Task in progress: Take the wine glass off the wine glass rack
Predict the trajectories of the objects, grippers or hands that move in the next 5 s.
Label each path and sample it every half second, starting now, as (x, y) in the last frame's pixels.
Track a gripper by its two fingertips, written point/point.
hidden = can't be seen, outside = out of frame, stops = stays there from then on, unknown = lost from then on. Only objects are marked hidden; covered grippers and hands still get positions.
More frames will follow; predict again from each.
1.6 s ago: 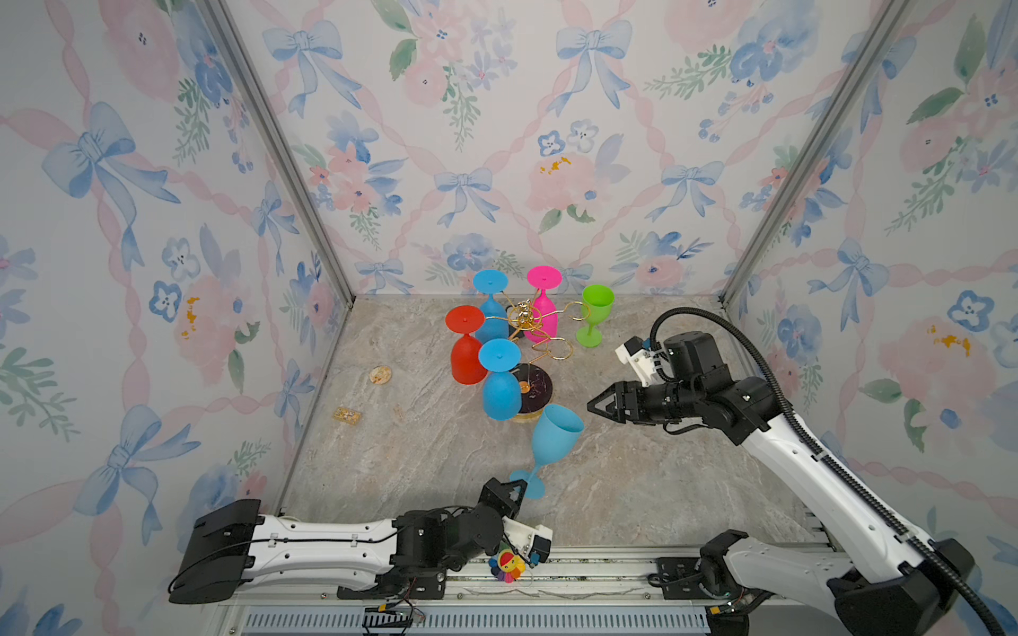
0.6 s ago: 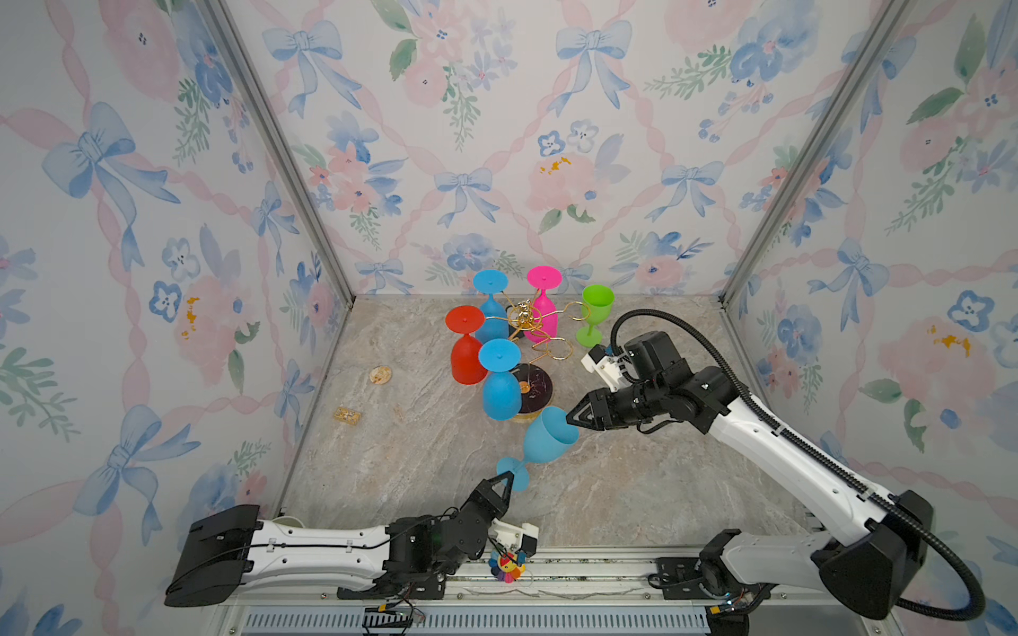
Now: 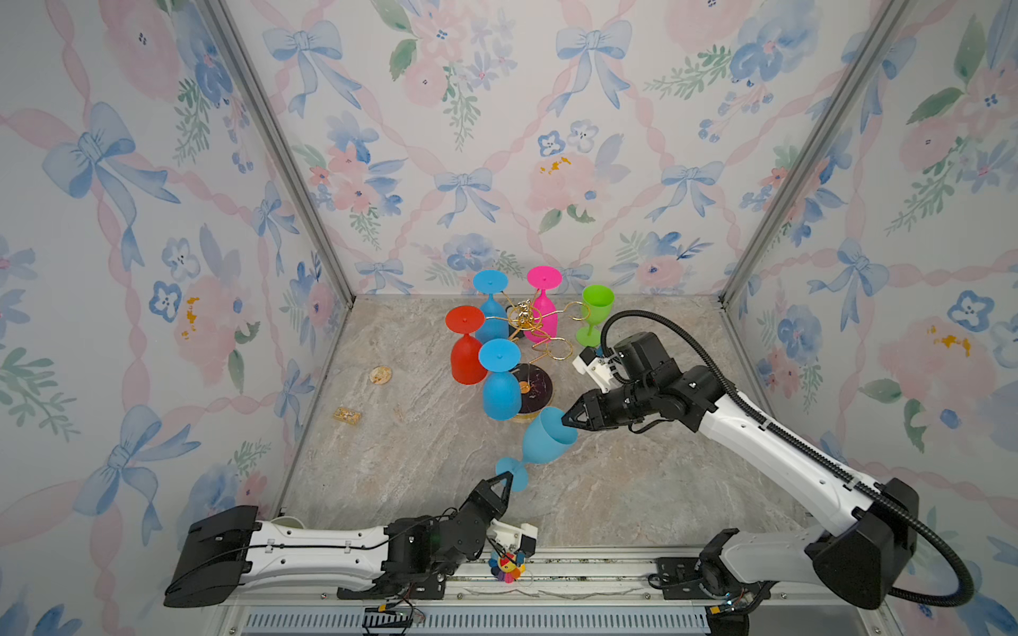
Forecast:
light blue wine glass: (541, 442) (541, 439) (541, 437) (564, 422) (608, 398) (638, 368) (643, 331) (632, 311) stops
robot's left gripper: (511, 474)/(510, 475) (511, 474)/(510, 475) (512, 470)/(508, 474) (520, 464)/(512, 487) (535, 440)/(551, 483) (494, 413)/(530, 445) (457, 397)/(497, 413) (427, 391)/(469, 396) (422, 389)/(464, 391) stops
robot's right gripper: (562, 422)/(570, 421) (563, 422)/(567, 422) (564, 421)/(565, 421) (587, 405)/(588, 405) (639, 392)/(639, 392) (672, 352)/(673, 352) (672, 320)/(673, 320) (656, 297)/(657, 297) stops

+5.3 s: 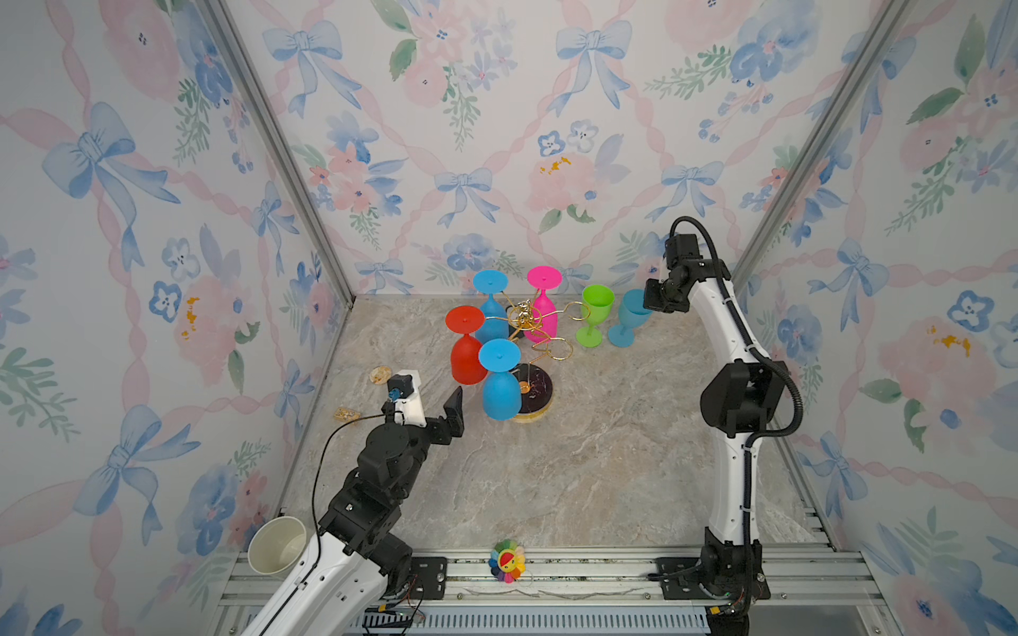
robot's left gripper: (417, 387)/(460, 389) (418, 387)/(460, 389) (418, 387)/(460, 389) (418, 387)/(460, 389) (422, 389)/(465, 392) (413, 371)/(457, 370) (452, 358)/(489, 357) (458, 360)/(486, 353) (474, 365)/(495, 358) (480, 365)/(494, 360) (485, 365)/(492, 362)
robot's right gripper: (653, 304)/(655, 304) (648, 304)/(654, 305) (643, 304)/(653, 306) (649, 302)/(670, 307) (652, 312)/(677, 319) (636, 356)/(663, 359) (634, 386)/(661, 385) (639, 392)/(666, 391) stops

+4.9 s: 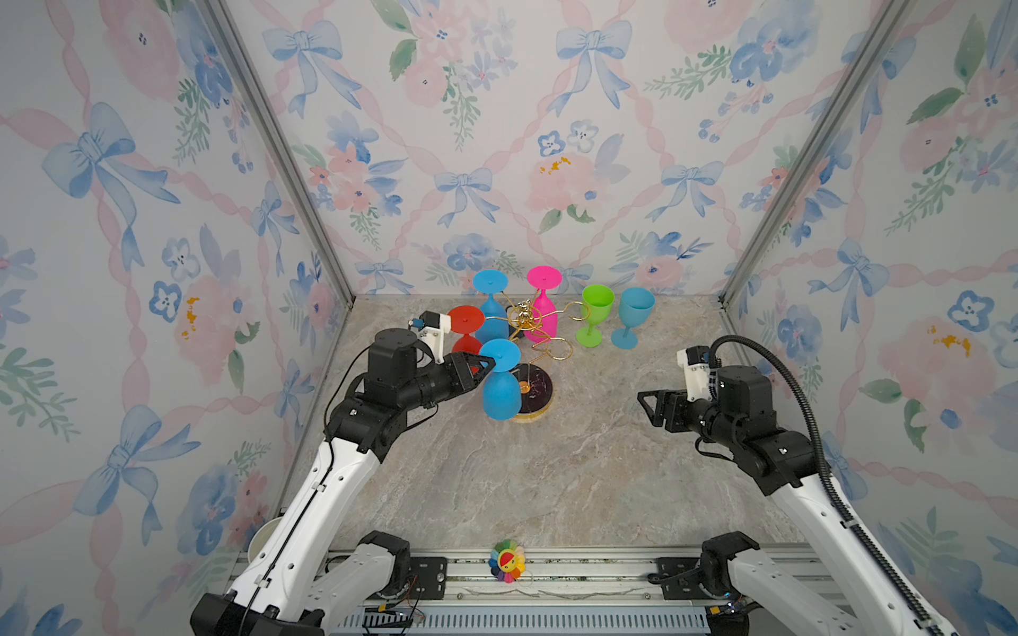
bright blue wine glass: (501, 382) (496, 372) (491, 370) (489, 368) (487, 367) (484, 369) (491, 373) (493, 371) (495, 368) stops
robot's left gripper: (485, 366)/(493, 362) (486, 364)/(490, 362) (487, 363)/(489, 362) (487, 362)/(488, 361) (481, 359)/(482, 358) (478, 357)/(479, 356) (483, 358)/(484, 357) (487, 354)/(488, 353) (489, 350)/(490, 349) (488, 347)/(489, 345) (483, 342)/(484, 341)

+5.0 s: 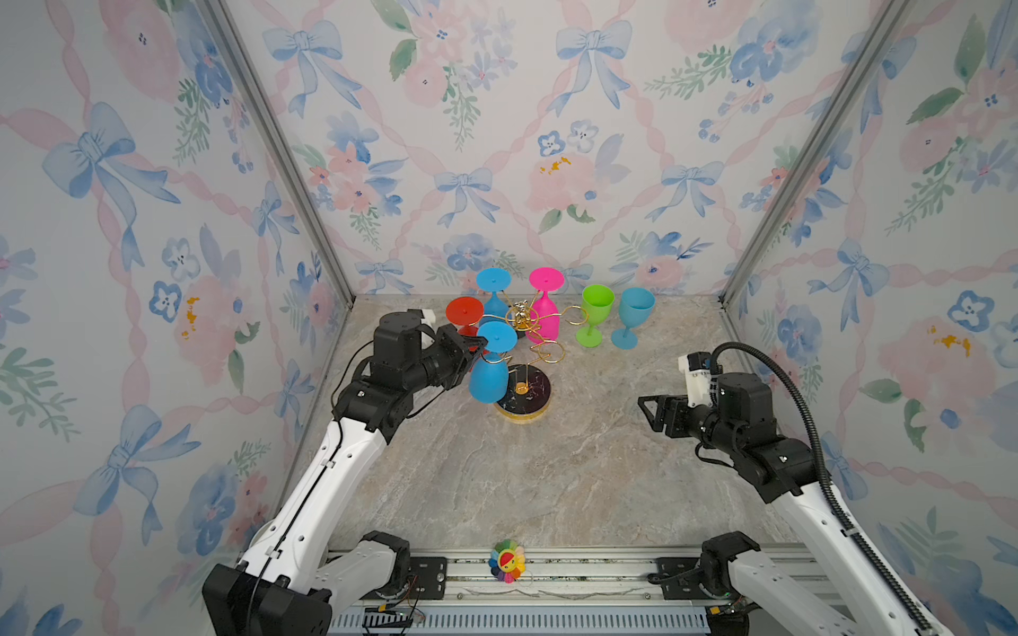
bright blue wine glass: (491, 363) (490, 361) (488, 360) (483, 359) (471, 364) (456, 375) (457, 372) (485, 392) (551, 432) (585, 440) (577, 444)
robot's left gripper: (483, 342)/(484, 341) (482, 340)/(483, 338) (479, 338)/(479, 337) (475, 336)/(475, 335) (462, 339)/(462, 338) (447, 355)/(447, 354) (442, 357)/(442, 356) (473, 380)/(474, 379) (533, 415)/(534, 415) (587, 459)/(588, 461) (563, 478)/(564, 480)

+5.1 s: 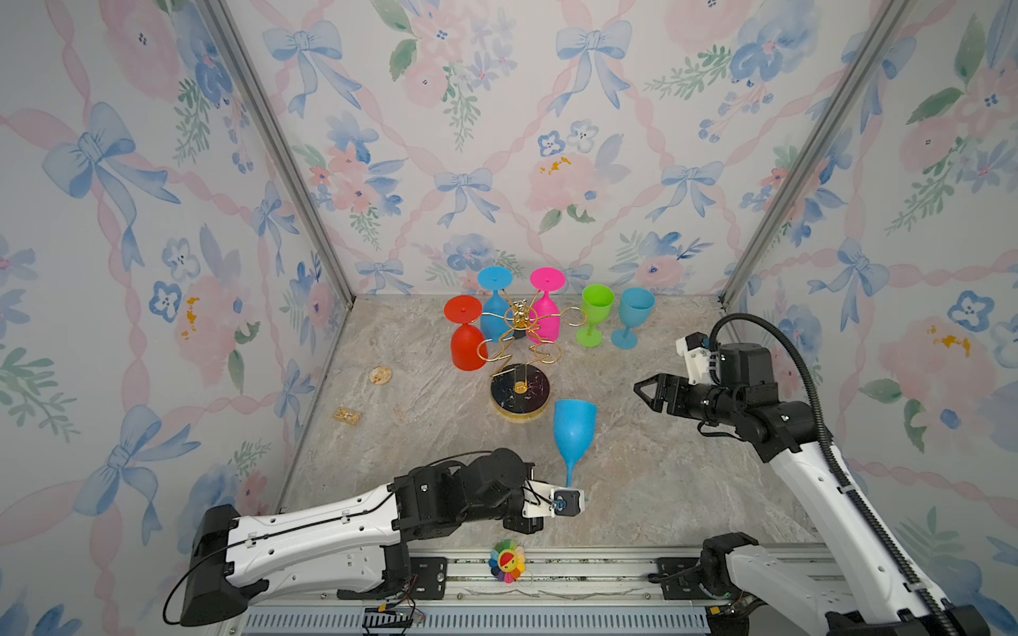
bright blue wine glass: (573, 445) (558, 423) (557, 423) (558, 426) (558, 425) (560, 424) (583, 415) (639, 392) (662, 364) (666, 344) (670, 324)
robot's left gripper: (560, 489)/(561, 491) (543, 469)/(543, 471) (533, 466)/(533, 467) (530, 465)/(530, 466) (530, 464)/(529, 465) (530, 463)/(528, 465) (540, 454)/(538, 472) (520, 413)/(554, 454) (461, 391)/(504, 413) (417, 381)/(462, 386) (383, 380)/(424, 372)
robot's right gripper: (635, 387)/(661, 393) (611, 391)/(635, 393) (588, 395)/(608, 395) (578, 401)/(593, 399) (577, 405)/(586, 404) (582, 405)/(583, 404) (608, 398)/(609, 398) (669, 384)/(670, 384) (696, 358)/(697, 358) (711, 328)/(712, 328) (707, 305)/(708, 305)

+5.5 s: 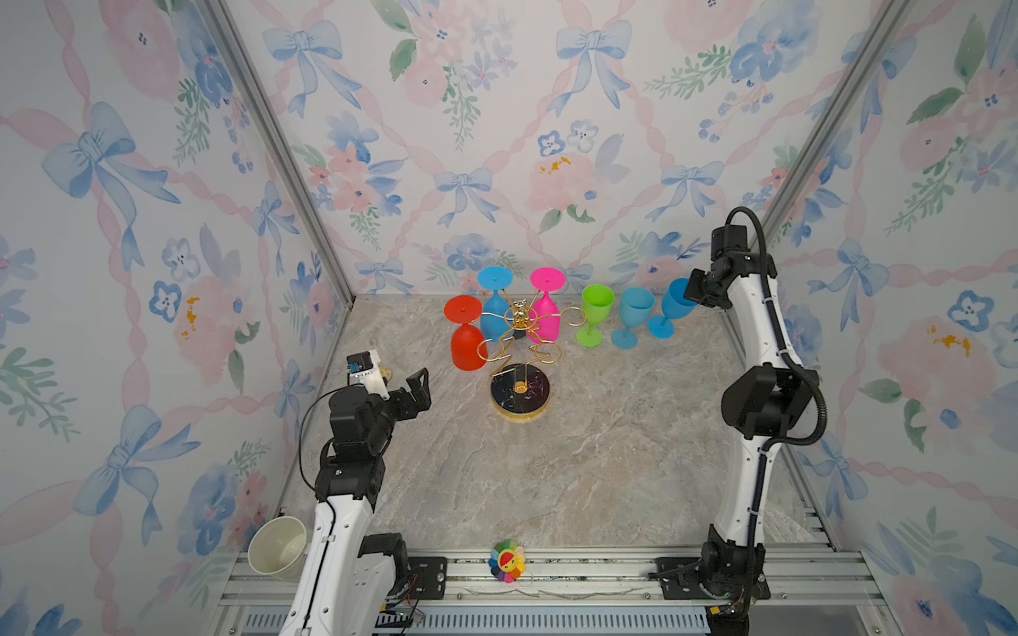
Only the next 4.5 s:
robot's left gripper: (386, 380)/(425, 372) (386, 379)/(425, 371) (386, 379)/(426, 371) (386, 379)/(425, 371) (384, 380)/(422, 371) (388, 381)/(423, 371) (391, 353)/(424, 344) (401, 326)/(426, 315) (427, 318)/(442, 310) (439, 317)/(449, 311)
robot's right gripper: (700, 297)/(701, 298) (693, 304)/(694, 304) (690, 307)/(693, 308) (684, 302)/(696, 306) (692, 288)/(717, 299) (651, 329)/(687, 338) (627, 375)/(663, 373) (629, 384)/(665, 381) stops

